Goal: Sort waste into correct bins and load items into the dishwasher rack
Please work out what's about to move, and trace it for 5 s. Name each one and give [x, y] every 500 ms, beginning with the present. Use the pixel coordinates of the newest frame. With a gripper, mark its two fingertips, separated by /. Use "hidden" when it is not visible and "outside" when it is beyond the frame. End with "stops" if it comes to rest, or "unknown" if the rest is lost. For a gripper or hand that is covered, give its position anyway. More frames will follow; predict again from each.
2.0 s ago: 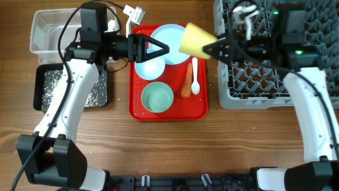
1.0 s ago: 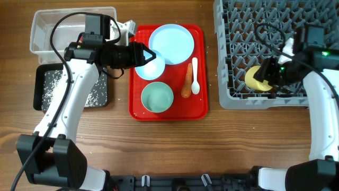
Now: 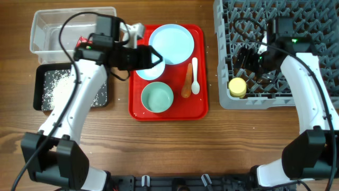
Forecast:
orange carrot: [187, 81] [187, 81] [187, 81] [187, 82] [186, 83] [185, 82] [182, 81] [161, 82] [110, 83] [79, 85] [71, 89]
robot's left gripper: [150, 61]/[163, 59] [173, 67]/[195, 74] [172, 78]/[191, 86] [173, 78]/[191, 85] [173, 73]/[189, 85] [175, 78]/[188, 89] [176, 82]/[182, 86] [176, 75]/[182, 78] [117, 75]/[125, 75] [68, 86]/[74, 83] [73, 99]/[78, 95]
robot's right gripper: [235, 65]/[259, 75] [246, 43]/[274, 53] [247, 47]/[275, 57] [246, 50]/[274, 60] stops

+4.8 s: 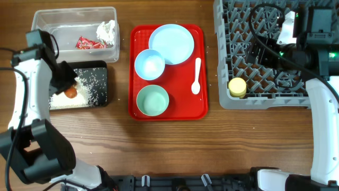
orange carrot: [68, 87] [74, 92] [79, 96] [83, 99] stops
white plastic spoon: [197, 77] [197, 77] [197, 77] [197, 77] [197, 77] [197, 77] [196, 77] [222, 71] [255, 65] [278, 68] [284, 85]
robot's left gripper: [66, 89]/[71, 85] [75, 107]/[84, 98] [70, 102]/[85, 88] [109, 62]/[132, 57] [108, 68]/[132, 62] [87, 78]/[111, 66] stops
robot's right gripper: [246, 51]/[275, 59] [246, 52]/[275, 60] [245, 51]/[274, 59] [234, 45]/[261, 52] [190, 52]/[212, 53] [190, 72]/[201, 73] [194, 75]/[199, 76] [194, 75]/[195, 76] [225, 55]/[225, 55] [289, 61]/[290, 61] [289, 74]/[290, 75]

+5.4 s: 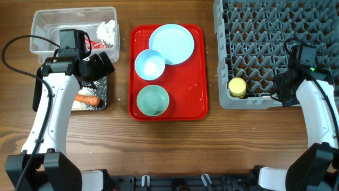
light blue bowl: [150, 64] [150, 64] [150, 64] [150, 64] [150, 64] [166, 54] [204, 23] [245, 11] [255, 15] [255, 17] [251, 20]
robot's right gripper: [283, 93]/[283, 94] [280, 70]/[290, 95] [233, 33]/[250, 42] [164, 43]/[185, 40] [163, 62]/[176, 59] [175, 61]/[175, 61] [244, 9]/[244, 9] [261, 15]/[261, 15] [262, 17]/[262, 17] [268, 19]/[268, 19] [255, 22]/[257, 22]

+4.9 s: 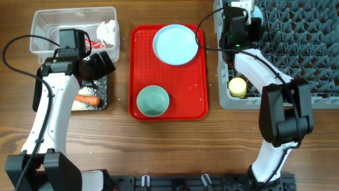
light blue bowl: [253, 18] [246, 29] [238, 41] [236, 43] stops
green bowl: [153, 100] [153, 100] [153, 100] [153, 100] [156, 99] [161, 95] [183, 74] [239, 30] [269, 33] [291, 35] [279, 36]
robot's right gripper: [258, 21]/[259, 21] [239, 27]/[258, 22] [221, 26]/[245, 19] [175, 62]/[199, 51] [164, 90]/[179, 82] [173, 91]/[174, 90] [196, 60]/[196, 60] [271, 27]/[271, 27] [295, 25]/[296, 25] [302, 28]/[302, 28] [276, 28]/[281, 25]

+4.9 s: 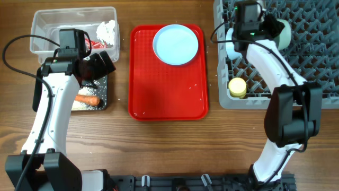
green bowl: [280, 34] [268, 46] [262, 49] stops
light blue plate: [175, 45] [175, 45] [175, 45] [175, 45] [175, 45] [178, 49] [180, 54] [181, 64] [181, 64] [175, 70] [177, 62]
robot's right gripper: [281, 27]/[283, 25] [260, 33]/[280, 16] outside [184, 34]/[208, 21] [175, 52]/[190, 48] [178, 58]/[189, 58] [187, 58]/[195, 59] [187, 60]/[201, 61] [193, 76]/[202, 77] [194, 78]/[197, 78] [196, 66]/[196, 66]

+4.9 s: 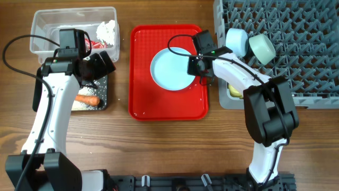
light blue plate: [173, 69] [190, 32] [268, 16] [280, 25] [293, 34] [298, 38] stops
robot's right gripper: [196, 69]/[196, 69] [219, 30]/[219, 30] [313, 13]/[313, 13] outside [337, 29]/[337, 29] [310, 31]/outside [311, 5]/outside outside [296, 6]/[333, 12] [234, 41]/[268, 35] [228, 83]/[256, 77]

